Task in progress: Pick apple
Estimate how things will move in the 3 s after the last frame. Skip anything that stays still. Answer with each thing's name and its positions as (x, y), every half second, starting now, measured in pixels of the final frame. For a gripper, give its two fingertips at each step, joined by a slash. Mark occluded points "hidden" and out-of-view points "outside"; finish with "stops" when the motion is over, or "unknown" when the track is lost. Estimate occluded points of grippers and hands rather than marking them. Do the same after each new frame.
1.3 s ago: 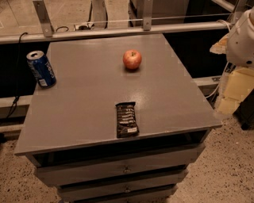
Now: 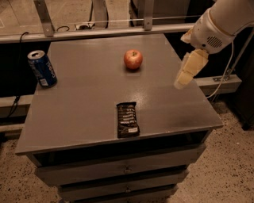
red apple: (132, 59) (132, 59) (132, 59) (132, 59) (132, 59) (131, 57) (131, 51)
robot gripper: (178, 86)/(182, 39) (157, 71)/(166, 33) (140, 65)/(154, 32) (132, 68)/(147, 39) (125, 69)/(139, 47) (125, 65)/(134, 49) (126, 58)/(134, 43)

